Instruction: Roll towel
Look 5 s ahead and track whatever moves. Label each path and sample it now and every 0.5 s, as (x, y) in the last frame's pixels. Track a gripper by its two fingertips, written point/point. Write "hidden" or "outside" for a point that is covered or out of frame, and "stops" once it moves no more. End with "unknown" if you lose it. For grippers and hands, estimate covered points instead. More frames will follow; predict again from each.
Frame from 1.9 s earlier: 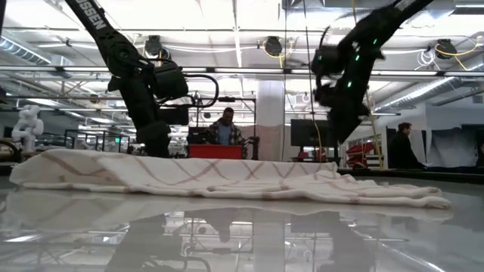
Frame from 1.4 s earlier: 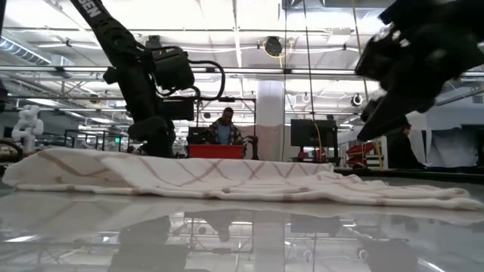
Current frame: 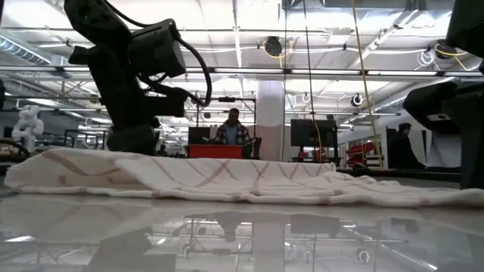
white towel with red checks: (234, 181) (239, 181) (243, 182) (246, 182) (246, 182) (247, 182) (248, 182) (250, 183) (250, 181) (262, 178) (275, 175)
robot's left gripper: (155, 179)/(154, 182) (155, 181)/(155, 183) (163, 179)/(163, 182) (163, 180)/(163, 182) (163, 180)/(163, 182) (164, 180)/(164, 182) (164, 180)/(164, 182) (189, 128)/(189, 128) (198, 140)/(198, 143) (219, 155)/(219, 156) (207, 176)/(207, 176)
robot's right gripper: outside/(474, 202) outside outside outside outside outside outside outside outside outside outside

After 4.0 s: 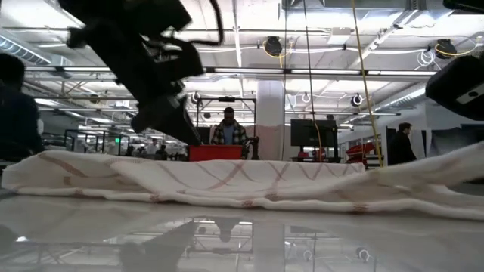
white towel with red checks: (250, 181) (262, 178) (275, 175) (272, 175) (253, 185) (250, 187) (250, 187) (250, 188) (250, 189) (248, 190) (242, 190)
robot's left gripper: (198, 140)/(198, 143) (219, 155)/(219, 156) (207, 176)/(207, 176) (203, 177)/(203, 177) (200, 171)/(200, 172) (158, 142)/(158, 142) (87, 143)/(85, 143) (57, 199)/(56, 200) (59, 169)/(57, 169) (192, 157)/(192, 157) (174, 174)/(174, 175)
robot's right gripper: outside outside outside outside outside outside (352, 119)/(350, 120) (355, 195)/(355, 195) (374, 151)/(374, 151) (315, 145)/(315, 146) (317, 188)/(317, 188)

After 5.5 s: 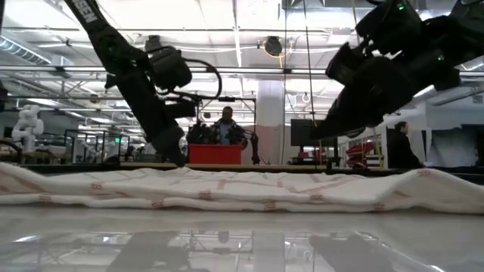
robot's left gripper: (182, 164)/(182, 164) (223, 134)/(223, 134) (208, 174)/(208, 174) (205, 161)/(205, 161) (177, 149)/(177, 149) (149, 127)/(137, 124) (240, 83)/(236, 77) (306, 86)/(309, 83) (383, 79)/(393, 70) (429, 68)/outside (409, 95)/(459, 86)
robot's right gripper: (309, 140)/(309, 140) (294, 150)/(294, 150) (279, 190)/(279, 190) (273, 137)/(273, 137) (423, 110)/(409, 114) outside outside outside outside (479, 130)/(479, 130) (445, 117)/(445, 117)

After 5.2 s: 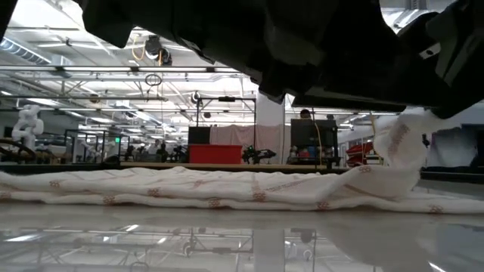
robot's left gripper: (409, 102)/(450, 96) (406, 126)/(420, 125) (411, 127)/(411, 127) (402, 131)/(403, 131) (403, 131)/(404, 131) (410, 124)/(411, 124) (403, 133)/(404, 133) (399, 152)/(400, 152) (402, 150)/(403, 150) (410, 145)/(411, 145) (404, 157)/(404, 157)
robot's right gripper: (435, 117)/(435, 117) (428, 113)/(428, 113) outside/(470, 109) outside outside outside (459, 159)/(458, 159) (431, 141)/(430, 140) (424, 136)/(416, 132) (436, 145)/(409, 129) (446, 153)/(420, 139)

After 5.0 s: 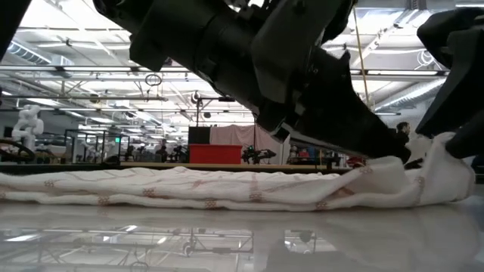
white towel with red checks: (245, 187) (245, 187) (245, 187) (247, 186) (250, 185) (251, 184) (251, 181) (250, 181) (251, 179) (253, 178) (259, 175)
robot's left gripper: (404, 157)/(404, 157) (409, 155)/(409, 155) (405, 158)/(406, 158) (409, 158)/(409, 158) (402, 144)/(423, 139) (395, 106)/(437, 90) (391, 115)/(434, 111) (406, 124)/(409, 124) (444, 112)/(445, 112) (454, 110)/(455, 110) (456, 110)/(458, 109)
robot's right gripper: (446, 153)/(420, 139) (434, 153)/(412, 141) (433, 157)/(414, 147) (439, 161)/(420, 151) (437, 165)/(435, 164) (424, 117)/(424, 116) (397, 107)/(396, 107) (394, 102)/(393, 102) (466, 99)/(425, 96) (466, 84)/(425, 85) (444, 89)/(436, 89)

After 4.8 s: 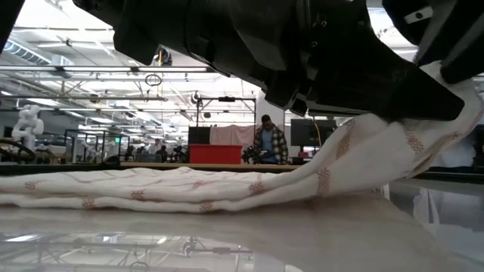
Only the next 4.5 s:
white towel with red checks: (253, 178) (268, 170) (284, 162) (285, 160) (285, 160) (285, 161) (272, 171) (258, 98) (254, 84) (268, 85)
robot's left gripper: (457, 109)/(458, 108) (453, 110)/(457, 109) (289, 105)/(289, 95) outside outside outside outside (111, 26)/(110, 26) (156, 3)/(156, 3) outside
robot's right gripper: (443, 82)/(417, 83) (429, 88)/(428, 88) (437, 66)/(437, 66) (432, 54)/(432, 54) (434, 57)/(434, 57) (435, 57)/(435, 57) (435, 57)/(435, 57) (382, 3)/(382, 3) outside outside

